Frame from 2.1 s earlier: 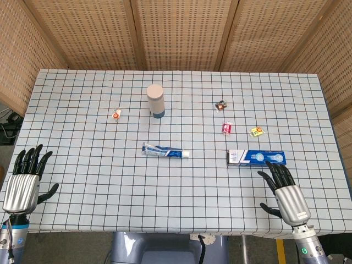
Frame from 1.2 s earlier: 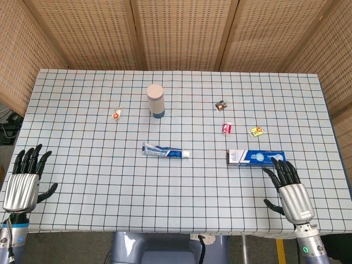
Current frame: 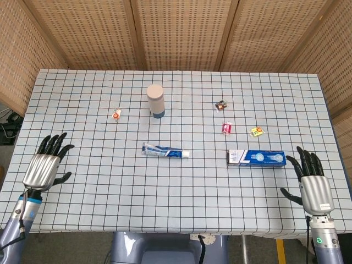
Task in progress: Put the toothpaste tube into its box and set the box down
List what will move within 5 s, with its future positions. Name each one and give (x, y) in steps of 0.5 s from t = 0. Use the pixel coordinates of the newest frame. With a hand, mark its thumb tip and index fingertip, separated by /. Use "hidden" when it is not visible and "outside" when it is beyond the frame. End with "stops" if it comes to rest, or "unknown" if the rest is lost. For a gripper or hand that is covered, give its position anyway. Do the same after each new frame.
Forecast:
blue and white toothpaste tube: (166, 151) (166, 151) (166, 151) (166, 151) (166, 151) (166, 151) (163, 146) (147, 140) (130, 137) (124, 135) (123, 134)
left robot hand: (70, 173)/(74, 146) (108, 158)/(117, 133) (133, 156)/(142, 135) (149, 158)/(159, 140) (161, 158)/(172, 141) (160, 156)/(170, 142) (156, 151)/(166, 139) (141, 145)/(148, 132) (124, 141)/(129, 129) (118, 140)/(124, 128) (118, 138)/(123, 126)
right robot hand: (281, 189)/(287, 157) (287, 186)/(293, 154) (288, 185)/(295, 153) (287, 185)/(294, 153) (289, 184)/(298, 152) (288, 185)/(297, 152) (286, 186)/(294, 153) (277, 184)/(281, 153) (267, 179)/(267, 149) (264, 169)/(264, 142) (264, 170)/(264, 145)

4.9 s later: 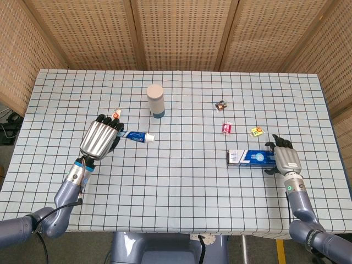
blue and white toothpaste tube: (123, 134) (124, 134) (122, 132) (121, 128) (124, 117) (134, 116) (143, 117) (151, 119) (161, 122) (168, 111) (185, 104)
blue and white toothpaste box: (256, 158) (256, 158) (243, 158) (225, 150) (215, 138) (212, 137) (210, 137) (208, 137) (206, 139) (202, 135) (209, 128)
left robot hand: (118, 138)/(123, 126) (120, 138)/(125, 127) (117, 136)/(122, 124) (117, 132)/(122, 120) (119, 121)/(125, 108) (129, 120)/(137, 106) (137, 121)/(146, 107) (144, 123)/(153, 108) (154, 126)/(163, 112) (167, 120)/(179, 108) (185, 113)/(200, 84)
right robot hand: (265, 170)/(265, 145) (260, 169)/(261, 148) (245, 167)/(249, 150) (228, 159)/(232, 141) (218, 148)/(222, 129) (215, 146)/(219, 127) (214, 147)/(218, 128) (212, 147)/(216, 128) (209, 148)/(213, 129) (204, 145)/(211, 126) (206, 136)/(215, 117)

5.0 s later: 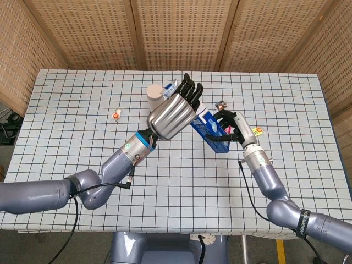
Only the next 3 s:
blue and white toothpaste box: (209, 128) (217, 116) (236, 123) (250, 140) (257, 158) (252, 167) (250, 167)
left robot hand: (185, 113)/(200, 84) (191, 103)/(207, 70) (146, 125)/(160, 101) (116, 145)/(128, 121) (102, 152)/(109, 129) (96, 158)/(101, 134) (86, 164)/(91, 139)
right robot hand: (206, 136)/(215, 117) (215, 129)/(224, 109) (237, 135)/(246, 117) (249, 150)/(257, 132) (257, 166)/(262, 149) (255, 175)/(258, 155) (259, 175)/(261, 140)

